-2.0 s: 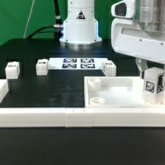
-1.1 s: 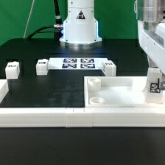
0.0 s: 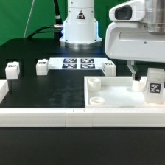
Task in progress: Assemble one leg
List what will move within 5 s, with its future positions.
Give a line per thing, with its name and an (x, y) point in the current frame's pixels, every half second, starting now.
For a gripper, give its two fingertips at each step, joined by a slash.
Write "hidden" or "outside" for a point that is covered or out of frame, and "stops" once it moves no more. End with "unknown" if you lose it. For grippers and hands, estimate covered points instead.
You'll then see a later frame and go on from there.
gripper: (141, 80)/outside (141, 82)/outside (149, 82)/(164, 82) (149, 81)/(164, 84) (152, 80)/(163, 85) (157, 80)/(161, 85) (155, 77)/(164, 89) (145, 79)/outside (141, 80)/outside (139, 83)/outside (148, 83)/(164, 83)

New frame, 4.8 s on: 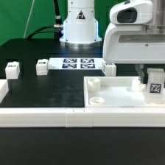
white table leg with markers: (155, 86) (155, 86) (155, 87) (155, 87) (156, 87) (156, 87) (156, 87) (156, 87) (155, 87) (153, 87) (149, 87)
white square tabletop: (121, 93) (122, 93) (122, 93) (122, 94) (122, 94) (122, 94) (122, 94) (122, 94) (122, 94) (121, 93) (118, 93)
gripper: (148, 83)/(164, 83) (148, 83)/(164, 84) (150, 82)/(163, 86) (153, 81)/(159, 86) (153, 80)/(158, 87) (150, 78)/(162, 90) (144, 80)/outside (139, 83)/outside (137, 85)/outside (146, 85)/(162, 85) (145, 84)/(161, 85)

